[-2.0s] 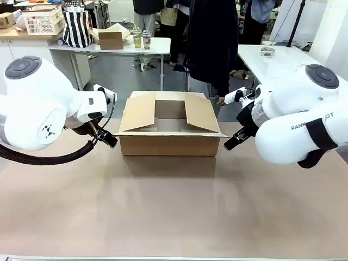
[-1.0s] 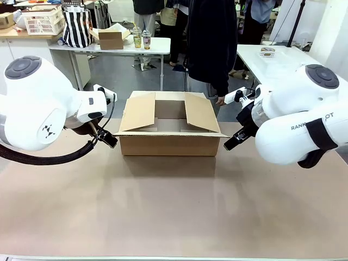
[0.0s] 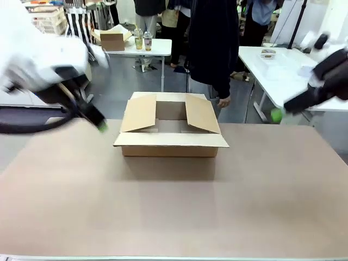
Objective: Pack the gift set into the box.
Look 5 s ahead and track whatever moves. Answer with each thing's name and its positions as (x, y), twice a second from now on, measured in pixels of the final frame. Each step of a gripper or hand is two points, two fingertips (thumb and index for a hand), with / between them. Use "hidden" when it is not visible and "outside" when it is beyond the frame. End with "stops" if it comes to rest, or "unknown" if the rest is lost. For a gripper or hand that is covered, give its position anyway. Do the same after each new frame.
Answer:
hand on the left: (228, 104)/(220, 107) (227, 102)/(219, 105) (226, 101)/(217, 104) (228, 98)/(221, 102) (257, 91)/(253, 96) (292, 83)/(292, 89) (328, 76)/(331, 82) (306, 69)/(306, 74) (283, 62)/(280, 67) (293, 61)/(292, 65) (323, 68)/(328, 73)
robot's left gripper: (103, 138)/(83, 123) (99, 103)/(73, 90) (82, 51)/(75, 65) (61, 49)/(62, 75) (65, 46)/(64, 73) (125, 68)/(102, 75) (141, 86)/(118, 88) (144, 86)/(121, 88) (171, 108)/(150, 109) (157, 109)/(136, 103) (156, 115)/(134, 109)
robot's right gripper: (289, 116)/(271, 120) (298, 98)/(278, 97) (304, 84)/(309, 52) (320, 50)/outside (321, 56)/outside stops

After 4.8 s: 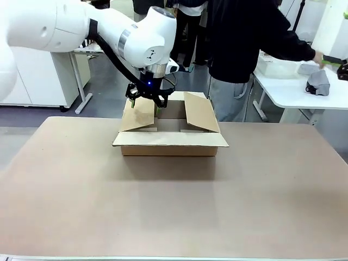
small white box: (310, 69) (310, 69) (310, 69) (310, 69) (310, 69) (310, 69) (311, 69) (312, 61) (289, 54) hidden hidden
hand on the left: (321, 65)/(325, 67) (326, 73)/(332, 82) (320, 57)/(325, 60) (313, 41)/(319, 38) (283, 63)/(279, 67) (285, 60)/(286, 66) (298, 64)/(303, 68) (311, 61)/(319, 60) (293, 52)/(294, 53) outside outside
robot's left gripper: (156, 114)/(134, 107) (155, 114)/(133, 107) (149, 104)/(127, 96) (134, 91)/(110, 83) (118, 88)/(92, 84) (109, 96)/(84, 100) (112, 97)/(90, 106) (105, 98)/(86, 109) stops
robot's right gripper: (322, 57)/outside (322, 57)/outside (322, 57)/outside (322, 57)/outside (322, 57)/outside (322, 57)/outside (323, 57)/outside (323, 57)/outside (323, 57)/outside (249, 76)/(252, 39) (225, 107)/(213, 86)

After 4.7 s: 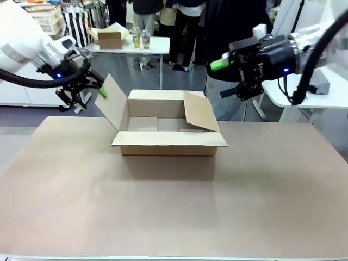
robot's right gripper: (222, 96)/(215, 68) (223, 105)/(212, 83) (189, 118)/(169, 107) (192, 114)/(169, 115) (194, 103)/(172, 107) (198, 111)/(179, 120) (205, 102)/(184, 110) (226, 90)/(204, 100) (245, 101)/(221, 107) (253, 105)/(229, 102) (259, 110)/(235, 105)

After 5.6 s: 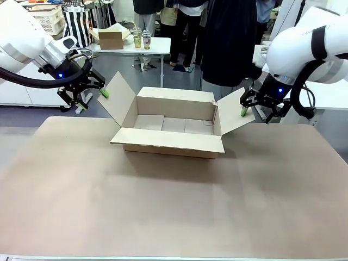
white plastic basket: (276, 64) (276, 64) (276, 64) (276, 64) (274, 64) (261, 65) (231, 67) (197, 69) (181, 81) (173, 112) (172, 121)
gray zippered pouch: hidden hidden hidden hidden hidden (257, 61) (227, 63) (190, 64) (174, 73) (167, 105) (166, 118)
small white box: hidden hidden hidden hidden hidden hidden (244, 63) (214, 67) (202, 79) (196, 112) (193, 123)
hand on the left: outside outside (221, 96)/(217, 100) outside outside (251, 65)/(250, 74) (215, 61)/(213, 74) (169, 59)/(166, 73) (149, 67)/(142, 74) (142, 98)/(134, 99) (139, 113)/(132, 115)
hand on the right: outside outside outside (257, 44)/(261, 44) outside (252, 52)/(257, 54) (242, 55)/(248, 57) (221, 60)/(227, 64) (214, 71)/(221, 78) (207, 100)/(216, 109) (201, 111)/(211, 120)

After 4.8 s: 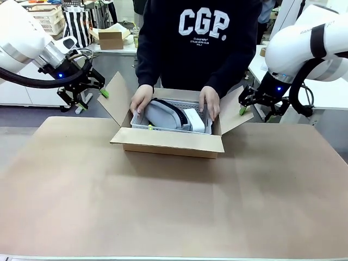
hand on the left: (140, 111)/(133, 113) (139, 117)/(132, 119) (154, 82)/(155, 87) outside outside outside outside outside outside (127, 108)/(118, 115) (131, 103)/(120, 109)
hand on the right: (201, 110)/(212, 118) (202, 114)/(210, 122) (214, 92)/(215, 97) outside (220, 98)/(223, 101) outside outside outside outside (231, 113)/(235, 121) (226, 106)/(230, 116)
robot's left gripper: (107, 97)/(88, 108) (107, 97)/(88, 108) (107, 97)/(88, 108) (107, 97)/(88, 108) (107, 97)/(88, 108) (107, 97)/(88, 108) (107, 97)/(88, 108) (111, 91)/(92, 104) (80, 33)/(82, 69) (66, 43)/(71, 77) (71, 42)/(75, 76)
robot's right gripper: (265, 122)/(241, 114) (265, 122)/(241, 114) (265, 122)/(241, 114) (265, 122)/(241, 114) (265, 122)/(241, 114) (265, 122)/(241, 114) (265, 122)/(241, 114) (257, 110)/(235, 99) (313, 67)/(317, 24) (343, 78)/outside (341, 70)/outside

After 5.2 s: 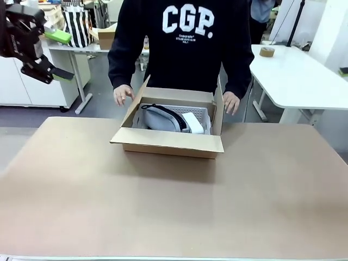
brown cardboard box: (172, 123) (172, 124) (172, 125) (171, 128) (171, 128) (171, 127) (171, 127) (171, 128) (174, 129) (182, 135) (181, 149)
hand on the left: (133, 99)/(122, 105) (136, 94)/(130, 104) (139, 90)/(139, 103) (146, 102)/(129, 107) (146, 114)/(121, 115) (150, 118)/(142, 129) (152, 99)/(155, 108) (154, 112)/(153, 120) (158, 112)/(145, 129) (164, 98)/(154, 106) (168, 105)/(159, 113)
hand on the right: (223, 102)/(227, 113) (218, 98)/(219, 110) (213, 94)/(210, 108) (202, 102)/(212, 109) (173, 98)/(178, 108) (175, 98)/(179, 108) (177, 98)/(180, 107) (174, 100)/(179, 110) (178, 107)/(186, 112) (184, 98)/(190, 108) (189, 113)/(200, 119)

